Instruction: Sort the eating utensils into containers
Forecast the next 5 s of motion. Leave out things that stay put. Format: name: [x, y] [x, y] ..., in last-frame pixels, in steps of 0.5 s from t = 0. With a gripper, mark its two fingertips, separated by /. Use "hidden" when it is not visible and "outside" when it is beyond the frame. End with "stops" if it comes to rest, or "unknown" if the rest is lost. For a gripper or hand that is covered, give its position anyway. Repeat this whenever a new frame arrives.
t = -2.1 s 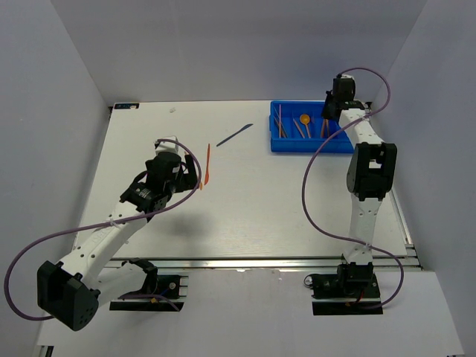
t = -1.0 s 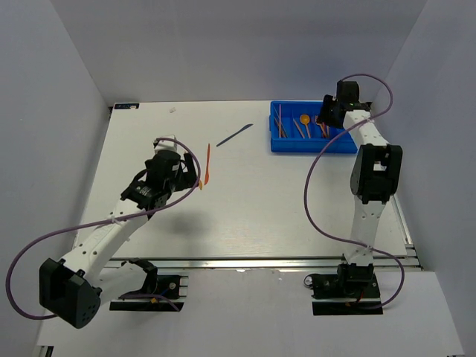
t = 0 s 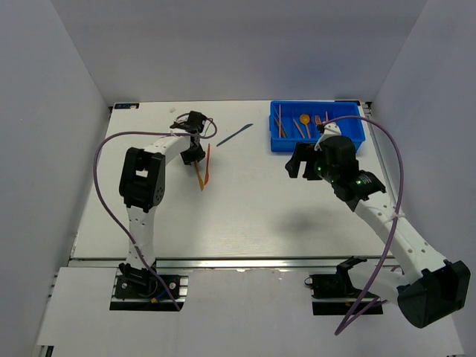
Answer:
light orange knife: [198, 172] [194, 172] [201, 177] [212, 183] [222, 188] [290, 139] [341, 111] [344, 122] [348, 124] stops
robot's left gripper: [189, 164]/[196, 161] [187, 164]/[190, 162] [185, 176]/[185, 176] [211, 175]/[211, 175] [211, 175]/[222, 171] [175, 169]/[200, 165] [176, 187]/[201, 187] [178, 187]/[202, 187] [185, 176]/[210, 173] [196, 168]/[213, 165] [201, 152]/[213, 151]
robot's right gripper: [287, 165]/[309, 165] [278, 171]/[299, 170] [260, 184]/[274, 183] [216, 193]/[228, 191] [215, 184]/[215, 184] [317, 104]/[317, 104] [337, 113]/[337, 113] [344, 116]/[345, 116] [340, 107]/[360, 111] [313, 133]/[334, 138] [289, 157]/[309, 160]

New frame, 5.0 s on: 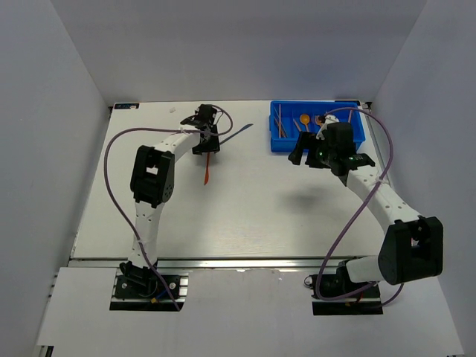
red-orange knife: [207, 164] [205, 168] [207, 181] [213, 193] [224, 188] [262, 159] [342, 104] [346, 119] [346, 124] stops
robot's left gripper: [201, 153]/[214, 152] [203, 153]/[204, 152] [198, 174]/[199, 174] [209, 173]/[210, 172] [217, 167]/[218, 166] [168, 158]/[194, 151] [164, 186]/[190, 184] [169, 186]/[194, 185] [171, 186]/[196, 185] [198, 139]/[221, 138] [213, 134]/[230, 139]
robot's right gripper: [290, 157]/[310, 159] [286, 158]/[305, 161] [258, 171]/[273, 172] [220, 193]/[233, 191] [212, 181]/[215, 181] [280, 132]/[281, 133] [343, 93]/[344, 94] [347, 106]/[348, 106] [341, 105]/[357, 108] [340, 101]/[361, 109] [302, 161]/[321, 163]

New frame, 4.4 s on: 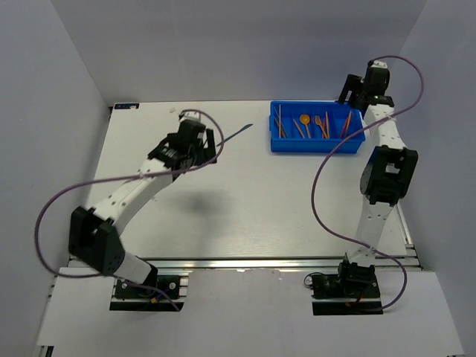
dark blue knife: [235, 135] [235, 135] [235, 135] [231, 136] [229, 152] [228, 159] [228, 159] [228, 159] [228, 159] [228, 169] [253, 172]
robot's left gripper: [185, 157]/[210, 155] [212, 129]/[230, 133] [220, 138]/[230, 142] [228, 140]/[228, 140] [223, 166]/[223, 166] [221, 155]/[232, 156] [216, 162]/[228, 165] [216, 166]/[224, 168] [223, 170]/[224, 170] [228, 184]/[228, 184] [257, 180]/[258, 180]
robot's right gripper: [343, 98]/[364, 104] [306, 154]/[326, 158] [294, 161]/[313, 160] [289, 163]/[306, 161] [282, 167]/[296, 169] [270, 178]/[284, 183] [274, 180]/[291, 183] [275, 182]/[292, 184] [275, 183]/[292, 185] [270, 182]/[284, 187] [261, 173]/[273, 181]

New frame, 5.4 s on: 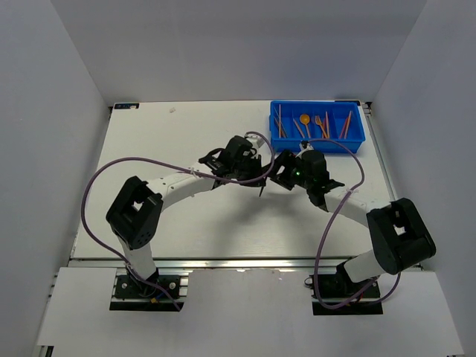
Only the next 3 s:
dark blue knife: [266, 173] [271, 173] [322, 114] hidden hidden hidden hidden
robot's left gripper: [264, 184]/[265, 184] [253, 182]/[273, 185] [190, 176]/[216, 181] [185, 191]/[209, 198] [185, 191]/[209, 198] [164, 177]/[189, 175] [121, 161]/[147, 147]
robot's right gripper: [260, 169]/[271, 177] [267, 169]/[267, 169] [331, 102]/[331, 102] [352, 103]/[352, 103] [348, 116]/[358, 118] [353, 95]/[376, 102] [341, 146]/[369, 148]

